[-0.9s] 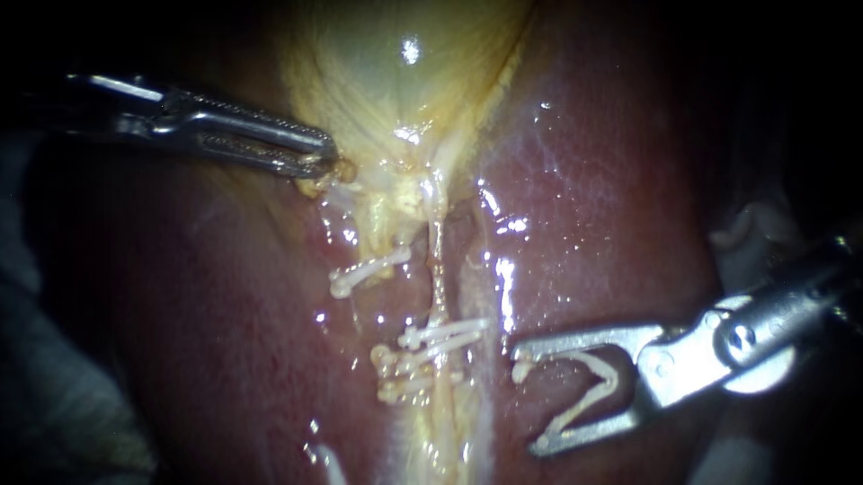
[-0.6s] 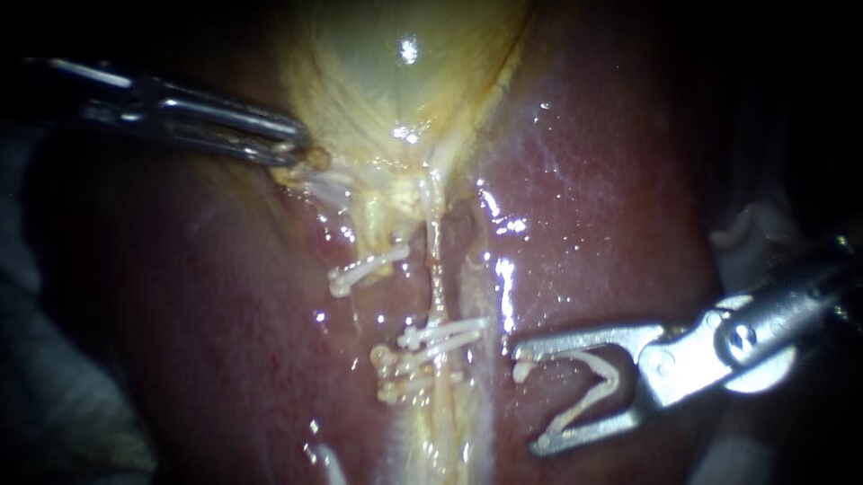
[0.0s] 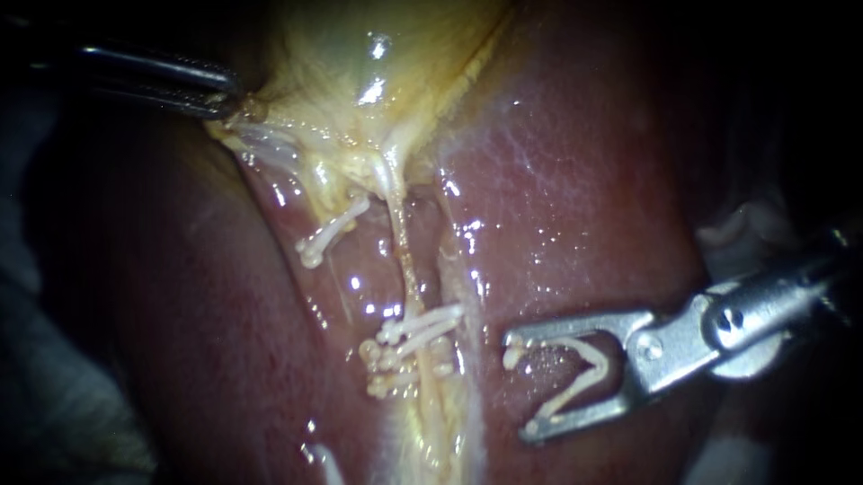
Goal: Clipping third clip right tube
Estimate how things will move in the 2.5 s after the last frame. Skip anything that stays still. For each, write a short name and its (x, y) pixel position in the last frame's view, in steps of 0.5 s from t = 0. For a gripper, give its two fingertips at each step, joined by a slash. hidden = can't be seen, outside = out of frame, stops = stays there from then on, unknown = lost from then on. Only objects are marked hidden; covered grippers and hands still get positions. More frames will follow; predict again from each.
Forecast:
white surgical clip: (558, 379) (522, 287) (469, 232) (420, 244) (402, 230) (396, 229)
right gripper: (506, 337)/(522, 436) (476, 256)/(479, 334) (427, 207)/(415, 265) (384, 220)/(369, 273) (360, 208)/(348, 254) (349, 226)/(344, 242)

